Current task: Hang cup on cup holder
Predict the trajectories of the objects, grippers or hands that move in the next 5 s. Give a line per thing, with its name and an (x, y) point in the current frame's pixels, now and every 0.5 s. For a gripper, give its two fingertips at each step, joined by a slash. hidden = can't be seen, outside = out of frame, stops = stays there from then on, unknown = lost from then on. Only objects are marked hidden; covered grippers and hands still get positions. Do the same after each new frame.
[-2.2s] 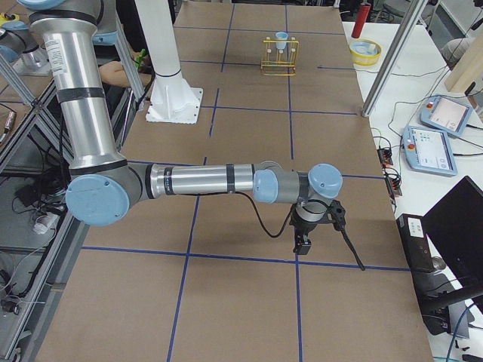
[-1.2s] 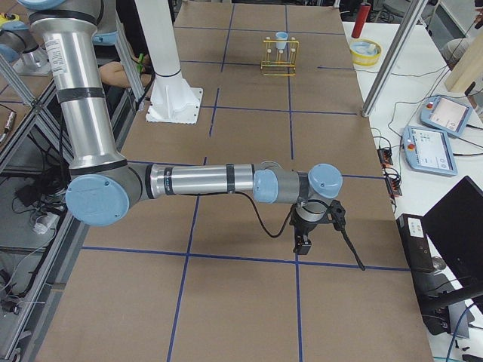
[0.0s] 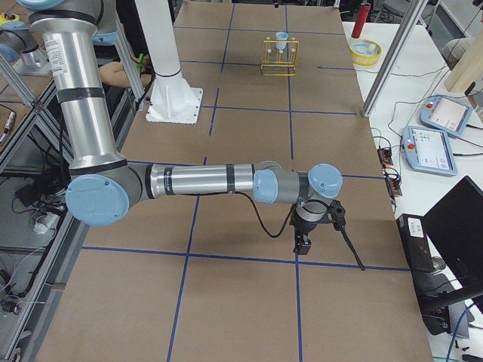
robot's left gripper: (275, 3)/(275, 11) (270, 18)/(272, 26) (268, 29)/(271, 36) (271, 31)/(276, 37) (271, 33)/(275, 40) (272, 35)/(275, 42) (275, 36)/(279, 43) (276, 40)/(281, 47) stops

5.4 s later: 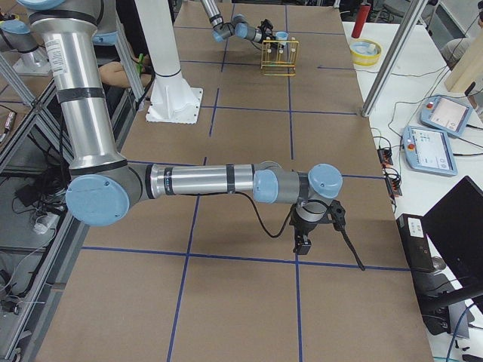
light blue cup: (281, 40) (282, 40) (282, 38) (283, 22) (281, 15) (279, 8) (277, 1) (278, 0) (277, 5) (277, 11) (277, 18)
robot's left gripper: (277, 43)/(282, 50) (278, 41)/(283, 48) (282, 41)/(285, 45) (282, 27)/(285, 30) (276, 13)/(278, 13) (275, 9)/(277, 1) (277, 10)/outside (277, 8)/outside (277, 10)/(283, 1) (279, 16)/(282, 10) (278, 23)/(280, 17)

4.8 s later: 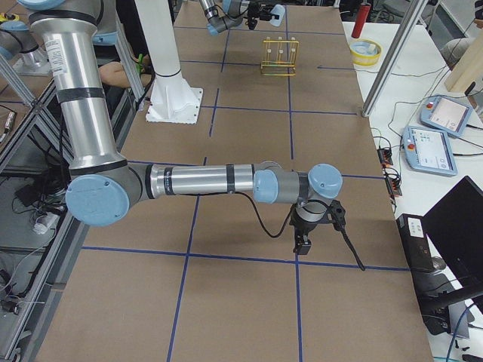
light blue cup: (277, 15) (277, 24) (276, 27) (275, 29) (273, 31) (272, 35) (270, 40) (268, 44) stops
robot's left gripper: (278, 20)/(281, 15) (278, 29)/(280, 23) (277, 33)/(279, 28) (276, 36)/(278, 30) (275, 36)/(277, 31) (274, 37)/(277, 31) (272, 37)/(275, 29) (266, 27)/(272, 18) (268, 20)/(276, 5) (274, 15)/outside (286, 8)/outside

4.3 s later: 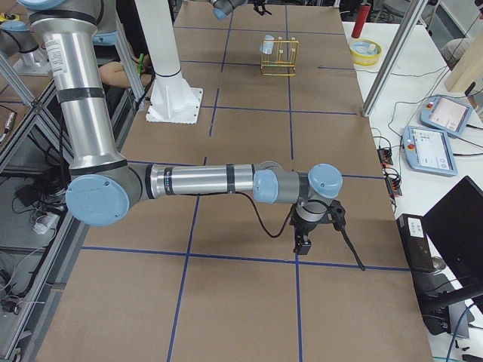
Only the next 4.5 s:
robot's left gripper: (271, 16)/(279, 1) (281, 12)/outside (291, 1)/outside outside outside outside outside stops

